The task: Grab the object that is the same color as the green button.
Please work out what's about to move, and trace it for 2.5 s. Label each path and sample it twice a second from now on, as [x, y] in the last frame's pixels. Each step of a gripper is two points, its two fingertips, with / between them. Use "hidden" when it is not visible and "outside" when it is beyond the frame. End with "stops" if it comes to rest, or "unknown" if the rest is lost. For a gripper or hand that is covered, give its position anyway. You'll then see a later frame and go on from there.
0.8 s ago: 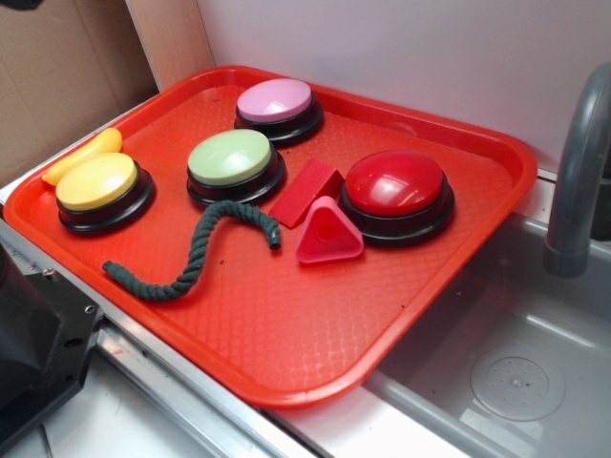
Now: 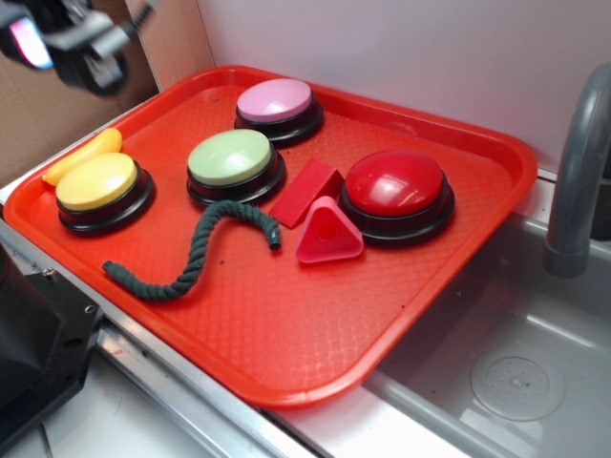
dark green rope: [197, 249] [197, 249] [197, 249] [197, 249] [196, 236] [192, 191]
robot's right gripper: [54, 64]/[106, 82] [129, 164]/[192, 180] [172, 219]/[237, 234] [185, 249]/[251, 262] [198, 253]/[233, 260] [183, 182]/[209, 188]

